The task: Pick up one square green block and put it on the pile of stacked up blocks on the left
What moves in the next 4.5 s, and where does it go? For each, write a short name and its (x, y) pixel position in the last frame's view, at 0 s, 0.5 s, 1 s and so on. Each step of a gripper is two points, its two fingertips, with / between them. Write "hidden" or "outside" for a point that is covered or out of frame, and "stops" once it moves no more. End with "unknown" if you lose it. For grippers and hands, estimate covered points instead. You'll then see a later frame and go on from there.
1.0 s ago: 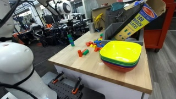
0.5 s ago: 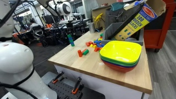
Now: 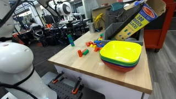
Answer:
gripper: (74, 37)/(68, 37) (74, 37)/(68, 37) (74, 37)/(69, 37) (74, 37)/(68, 37) (71, 35)/(65, 35) (70, 31)/(64, 31) (75, 29)/(69, 28) (76, 31)/(71, 30) (77, 33)/(73, 32) (78, 34)/(73, 33)

